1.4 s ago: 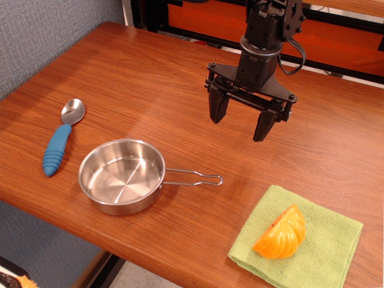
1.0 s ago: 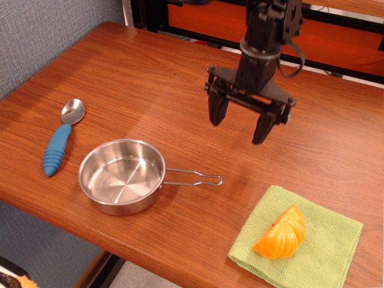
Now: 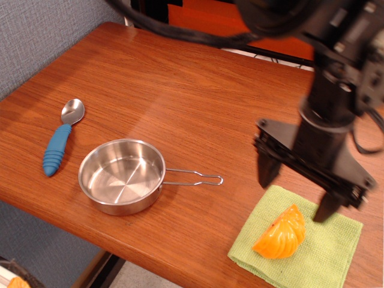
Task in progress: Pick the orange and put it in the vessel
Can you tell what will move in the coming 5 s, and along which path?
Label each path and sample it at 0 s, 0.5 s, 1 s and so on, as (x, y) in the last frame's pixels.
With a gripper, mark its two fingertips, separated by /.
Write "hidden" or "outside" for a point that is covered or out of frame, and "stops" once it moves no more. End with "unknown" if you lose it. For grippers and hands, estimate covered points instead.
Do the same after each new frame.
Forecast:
orange slice toy: (281, 235) (281, 235) (281, 235) (276, 229) (268, 200) (199, 170) (150, 161) (124, 162) (118, 174) stops
black robot gripper: (264, 187)/(318, 221) (269, 213)/(319, 253) (256, 229)/(302, 268) (257, 227)/(293, 257) (249, 201)/(286, 226) (182, 174)/(219, 190) (134, 166)/(170, 177) (107, 168)/(144, 176) (101, 179)/(138, 187) (98, 177)/(145, 185) (109, 150)/(157, 159)

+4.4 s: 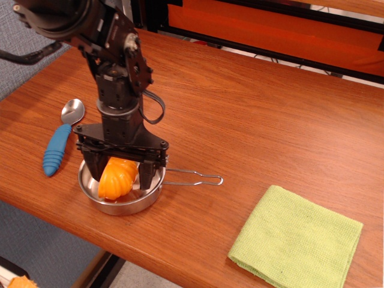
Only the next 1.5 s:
black robot gripper: (98, 181)/(145, 189) (103, 157)/(151, 167) (134, 119)/(180, 130) (151, 91)/(191, 104)

